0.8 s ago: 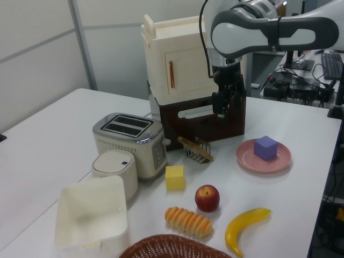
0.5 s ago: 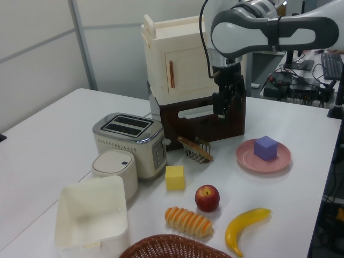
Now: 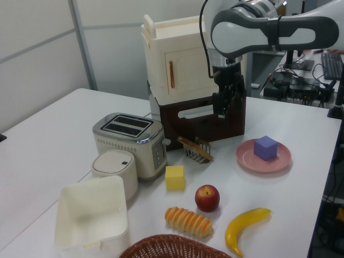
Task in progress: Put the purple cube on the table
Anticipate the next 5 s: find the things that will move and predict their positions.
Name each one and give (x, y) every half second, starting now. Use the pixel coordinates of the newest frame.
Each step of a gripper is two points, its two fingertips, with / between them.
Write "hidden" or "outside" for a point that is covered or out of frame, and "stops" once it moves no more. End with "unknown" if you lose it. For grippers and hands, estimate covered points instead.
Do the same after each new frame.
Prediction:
purple cube: (266, 148) (266, 148) (266, 148) (266, 148) (266, 148) (266, 148) (266, 148) (266, 148) (265, 148) (254, 144) (234, 152)
gripper: (238, 110)/(225, 124) (241, 110)/(226, 123) (268, 108)/(246, 117) (276, 118)/(258, 129) (273, 123)/(258, 135) (276, 129)/(260, 138) (275, 135)/(258, 144) (274, 139)/(258, 149) (271, 144)/(261, 149) (260, 139)/(250, 145) (230, 149)/(218, 154)

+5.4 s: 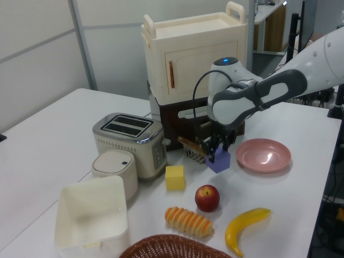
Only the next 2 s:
purple cube: (218, 160) (210, 174) stops
gripper: (224, 156)/(212, 161) (222, 156)/(204, 166) (220, 150)/(201, 160) (226, 122)/(209, 137) (214, 120)/(200, 134)

